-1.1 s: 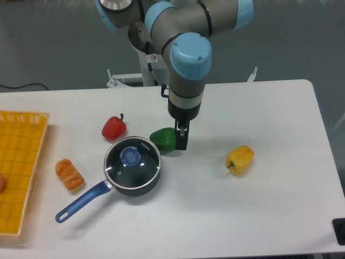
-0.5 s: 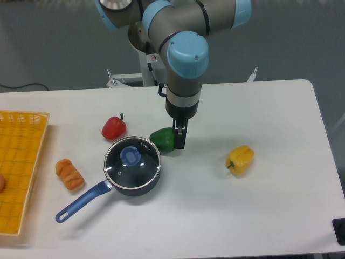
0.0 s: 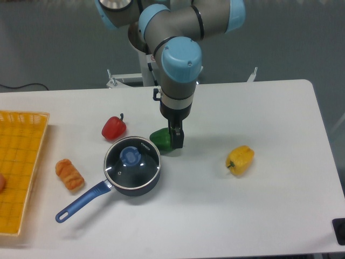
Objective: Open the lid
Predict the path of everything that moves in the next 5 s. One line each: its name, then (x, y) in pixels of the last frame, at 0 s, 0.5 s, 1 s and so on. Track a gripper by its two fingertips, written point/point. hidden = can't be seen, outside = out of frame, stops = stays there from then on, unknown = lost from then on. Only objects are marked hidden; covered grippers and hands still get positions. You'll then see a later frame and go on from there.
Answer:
gripper: (175, 146)/(170, 118) (169, 145)/(165, 118) (140, 154)/(133, 127) (127, 156)/(120, 130) (134, 166)/(127, 140) (140, 164)/(131, 139) (136, 165)/(127, 141) (136, 169)/(127, 144) (135, 164)/(129, 146) stops

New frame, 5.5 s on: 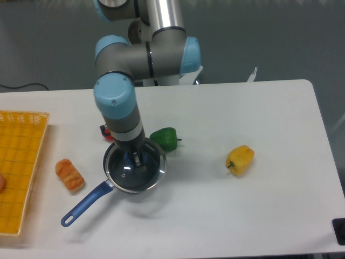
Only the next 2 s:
glass lid with blue knob: (135, 165) (151, 167) (157, 167) (160, 165) (162, 165)
gripper: (140, 168)/(134, 150) (156, 170)/(153, 151) (161, 170)/(158, 151) (166, 168)/(162, 149) (166, 167)/(162, 148)

